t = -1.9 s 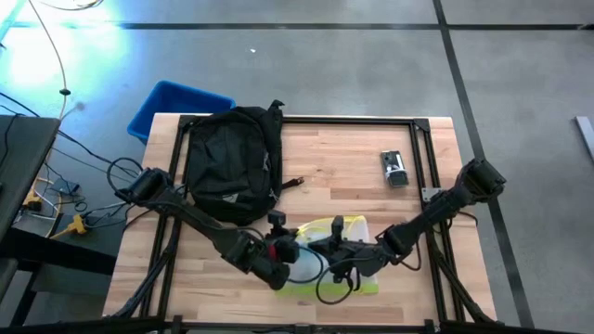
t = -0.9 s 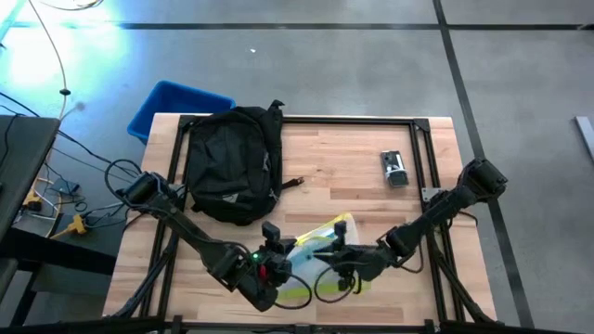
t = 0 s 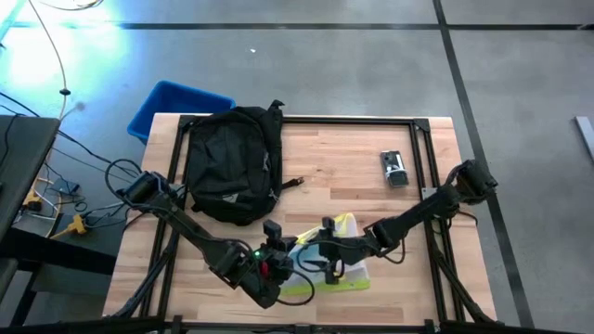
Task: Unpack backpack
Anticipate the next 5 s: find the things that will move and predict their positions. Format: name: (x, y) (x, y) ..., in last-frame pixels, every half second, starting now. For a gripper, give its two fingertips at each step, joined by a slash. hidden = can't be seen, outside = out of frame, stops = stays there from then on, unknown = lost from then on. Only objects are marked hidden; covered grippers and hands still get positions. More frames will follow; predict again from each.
clear pouch with yellow zipper: (325, 257) (325, 257) (324, 259) (321, 260) (311, 248) (314, 219) (333, 176) (337, 232) stops
robot's left gripper: (298, 239)/(298, 239) (298, 239)/(298, 239) (295, 246)/(295, 246) (291, 249)/(291, 249) (272, 241)/(272, 241) (277, 196)/(277, 196) (290, 173)/(290, 173) (314, 248)/(314, 250) (314, 231)/(313, 241) (250, 210)/(252, 219) (226, 200)/(228, 208)
robot's right gripper: (303, 260)/(302, 245) (304, 252)/(304, 252) (325, 240)/(325, 240) (358, 221)/(358, 221) (394, 212)/(394, 212) (389, 197)/(389, 197) (388, 178)/(388, 178) (377, 247)/(377, 243) (376, 253)/(376, 241) (372, 263)/(371, 250) (372, 263)/(371, 250)

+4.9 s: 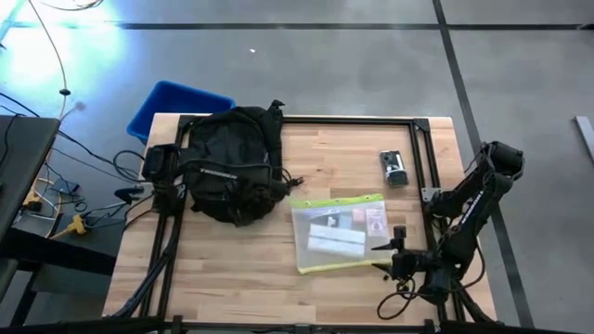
black backpack: (234, 164) (235, 164) (241, 164) (277, 177) (282, 181) (272, 182) (272, 192) stops
robot's left gripper: (226, 201)/(228, 210) (229, 199)/(231, 207) (243, 205)/(243, 205) (279, 191)/(279, 191) (291, 192)/(291, 192) (274, 189)/(274, 189) (272, 189)/(272, 189) (280, 188)/(280, 188) stops
robot's right gripper: (372, 263)/(371, 250) (372, 263)/(371, 249) (372, 261)/(372, 248) (367, 253)/(367, 240) (316, 217)/(317, 208) (316, 210)/(317, 203) (320, 211)/(320, 203) (376, 293)/(369, 286) (371, 289)/(363, 276) (376, 265)/(373, 251) (373, 247)/(372, 240)

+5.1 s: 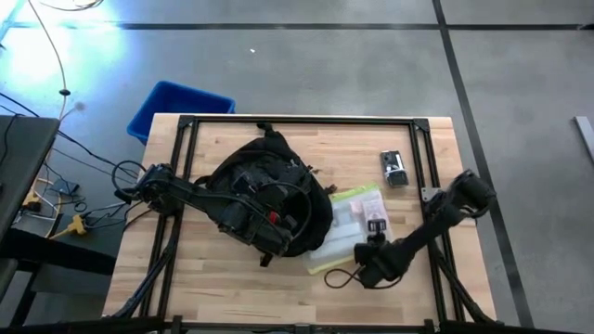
clear pouch with yellow zipper: (343, 228) (349, 216) (355, 204) (341, 209) (314, 226) (317, 220) (318, 218) (319, 217) (323, 221) (328, 224) (330, 227)
black backpack: (270, 195) (274, 194) (278, 193) (279, 191) (278, 190) (278, 191) (278, 197) (278, 202) (278, 204) (278, 205) (289, 206)
robot's left gripper: (280, 189)/(280, 189) (284, 191)/(284, 191) (300, 198)/(300, 198) (308, 193)/(308, 193) (314, 198)/(314, 198) (313, 211)/(313, 211) (327, 223)/(327, 223) (325, 224)/(325, 224) (324, 224)/(324, 224) (324, 223)/(324, 223) (326, 238)/(326, 238)
robot's right gripper: (372, 242)/(372, 240) (373, 243)/(373, 243) (374, 207)/(374, 207) (356, 207)/(356, 207) (330, 247)/(330, 247) (342, 196)/(342, 196) (327, 225)/(327, 225) (333, 209)/(333, 207) (350, 227)/(352, 214) (335, 304)/(329, 292) (299, 256)/(299, 247)

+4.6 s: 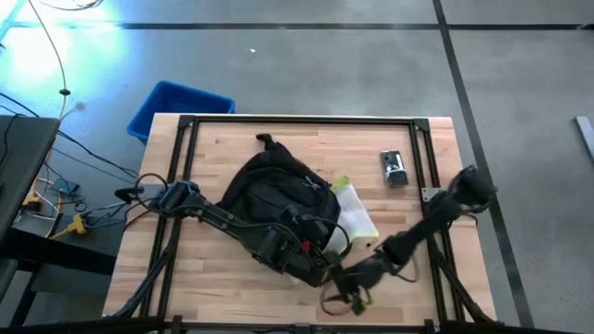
clear pouch with yellow zipper: (329, 225) (330, 228) (327, 239) (322, 244) (317, 249) (321, 244) (323, 240) (324, 238) (324, 238) (322, 238) (318, 239)
black backpack: (278, 205) (291, 206) (296, 212) (293, 213) stops
robot's left gripper: (325, 222)/(325, 222) (329, 242)/(329, 242) (331, 243)/(331, 243) (325, 235)/(325, 235) stops
robot's right gripper: (323, 300)/(318, 288) (297, 247)/(298, 238) (298, 242)/(298, 233) (346, 283)/(343, 274) (337, 270)/(337, 261) (302, 249)/(302, 240) (348, 278)/(346, 271) (359, 297)/(351, 288) (351, 288)/(345, 279) (340, 281)/(336, 275) (321, 273)/(321, 273)

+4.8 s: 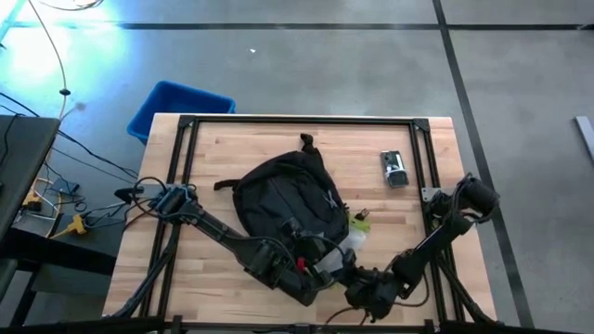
clear pouch with yellow zipper: (319, 238) (316, 240) (312, 243) (309, 246) (310, 249) (310, 250) hidden hidden hidden hidden hidden
black backpack: (291, 212) (290, 214) (289, 217) (288, 219) (288, 222) (289, 223) (287, 221) (280, 218) (280, 219) (281, 220) (279, 230)
robot's left gripper: (326, 240)/(326, 240) (332, 240)/(332, 240) (323, 256)/(323, 256) (326, 262)/(326, 262) (326, 263)/(326, 263) (325, 262)/(325, 262) (332, 260)/(332, 260) (334, 267)/(334, 267) (325, 263)/(325, 263) (325, 256)/(325, 256) (333, 266)/(333, 266)
robot's right gripper: (330, 275)/(330, 274) (309, 262)/(309, 262) (300, 266)/(300, 266) (311, 272)/(311, 272) (313, 286)/(309, 275) (350, 279)/(347, 267) (324, 259)/(324, 259) (315, 238)/(315, 238) (329, 230)/(331, 220) (339, 264)/(338, 252) (312, 240)/(312, 240)

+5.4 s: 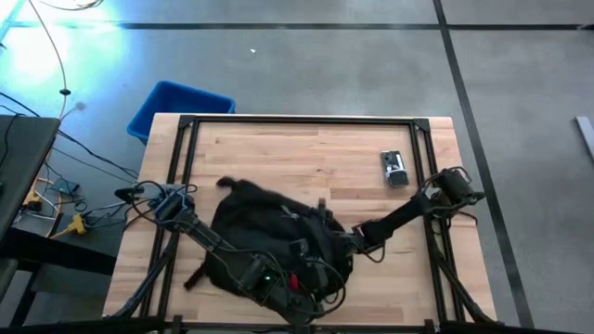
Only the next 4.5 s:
black backpack: (276, 243) (270, 240) (265, 237) (263, 237) (266, 231) (265, 225) (264, 220) stops
robot's left gripper: (332, 271)/(332, 271) (319, 256)/(319, 256) (316, 247)/(316, 247) (315, 248)/(315, 248) (312, 245)/(312, 245) (298, 214)/(298, 214) (296, 215)/(296, 215) stops
robot's right gripper: (299, 234)/(299, 234) (323, 248)/(323, 241) (321, 233)/(324, 219) (314, 225)/(315, 220) (331, 195)/(331, 195) (352, 189)/(352, 189) (384, 173)/(392, 163) (387, 193)/(395, 175) (397, 196)/(403, 179) (392, 190)/(398, 175)

